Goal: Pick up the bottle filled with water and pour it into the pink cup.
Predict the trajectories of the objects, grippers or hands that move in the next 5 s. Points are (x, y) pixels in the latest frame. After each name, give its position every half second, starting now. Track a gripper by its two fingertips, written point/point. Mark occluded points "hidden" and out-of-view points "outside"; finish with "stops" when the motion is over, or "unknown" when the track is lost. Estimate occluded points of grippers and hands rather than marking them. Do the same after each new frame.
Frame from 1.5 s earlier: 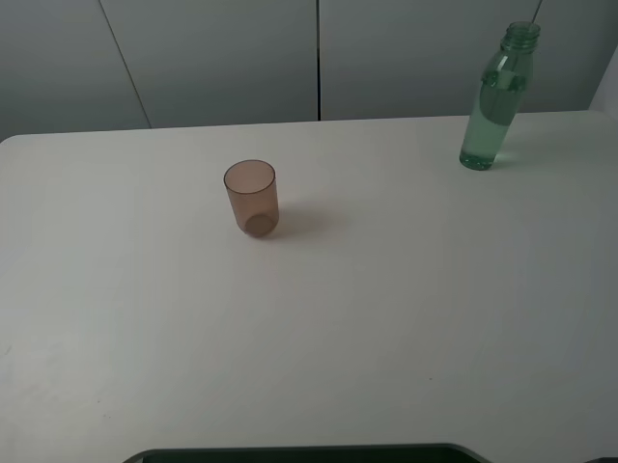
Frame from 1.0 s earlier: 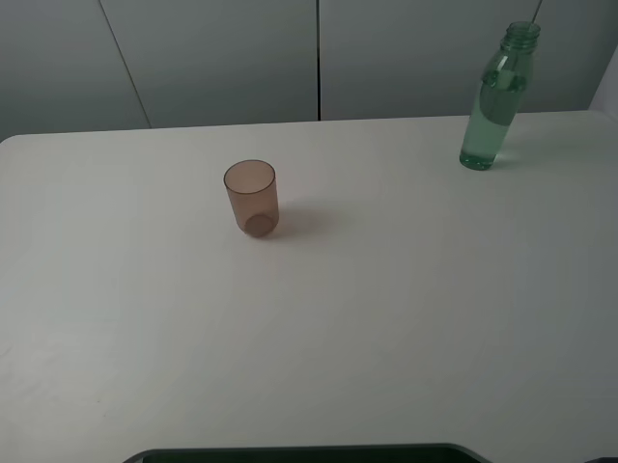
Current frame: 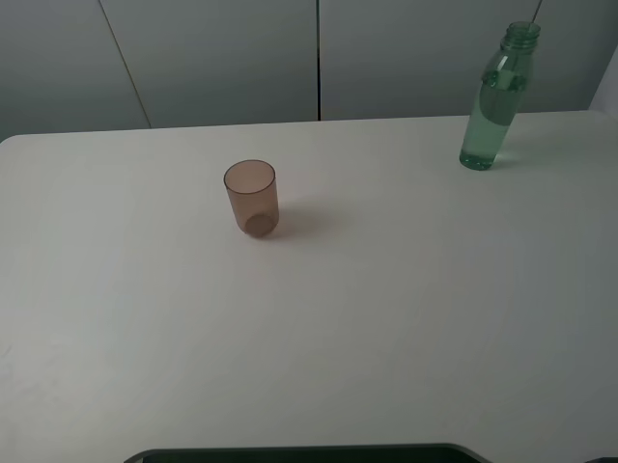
black robot gripper: outside outside outside outside (492, 64)/(550, 66) (488, 73)/(545, 75) (483, 85)/(539, 87) (477, 96)/(533, 98) (469, 91)/(525, 93) (468, 89)/(518, 92) (473, 90)/(513, 94)

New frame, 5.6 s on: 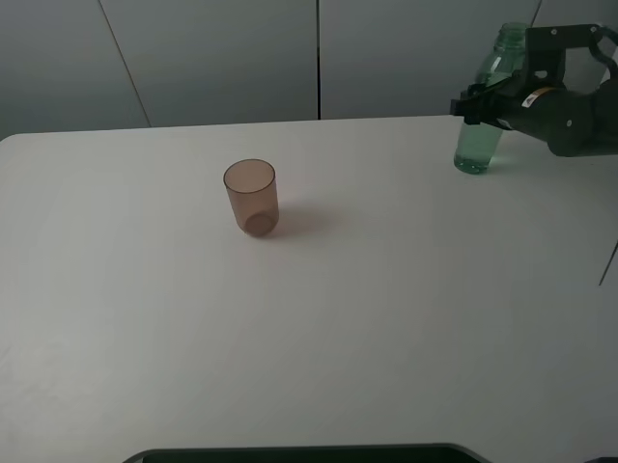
green transparent water bottle: (492, 100) (503, 39) (435, 40) (367, 81) (349, 97) (340, 96) (325, 104) (319, 113) (318, 112) (320, 108) (325, 105)
black robot gripper: (473, 92)/(513, 95) (483, 21)/(525, 27) (412, 34)/(459, 30) (348, 95)/(389, 71) (333, 113)/(363, 80) (329, 115)/(351, 74) (317, 130)/(329, 84) (313, 139)/(318, 91) (312, 137)/(314, 90) (317, 133)/(313, 87) (322, 130)/(316, 84)

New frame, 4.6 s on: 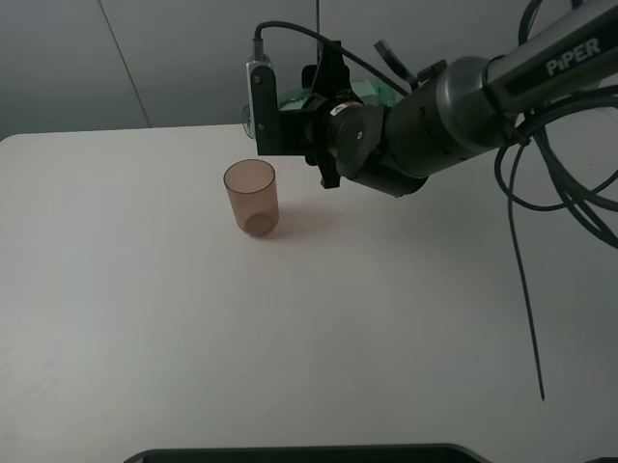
green transparent water bottle: (321, 107) (326, 105) (330, 103) (335, 100) (336, 99) (333, 96) (331, 93) (330, 91) (332, 90) stops
black robot gripper: (318, 132)/(313, 86) (323, 130)/(317, 84) (329, 128)/(322, 81) (333, 126)/(326, 79) (335, 124)/(326, 78) (333, 121)/(322, 76) (332, 119)/(318, 73) (331, 117)/(316, 72) (333, 115)/(317, 70) (336, 112)/(319, 68) (335, 111)/(317, 67)

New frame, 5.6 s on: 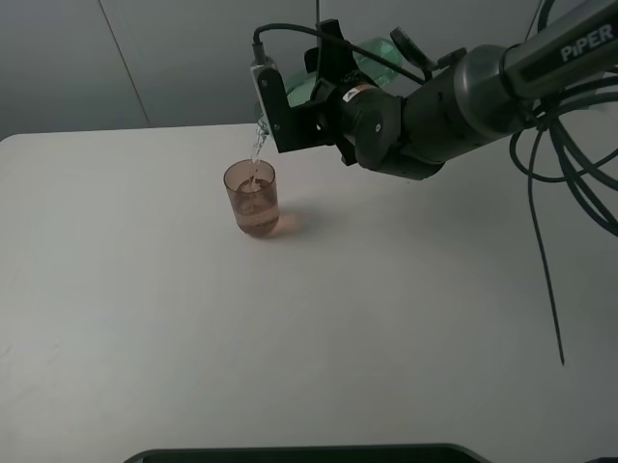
green transparent water bottle: (331, 83) (330, 85) (332, 64) (343, 43) (401, 44) (499, 35) (522, 66) (522, 107) (522, 116) stops
black robot gripper: (334, 109)/(315, 66) (329, 109)/(321, 64) (320, 81)/(337, 44) (321, 49)/(362, 26) (377, 31)/(424, 32) (477, 19)/(521, 25) (502, 51)/(544, 56) (501, 94)/(542, 99) outside outside (605, 14)/(616, 19)

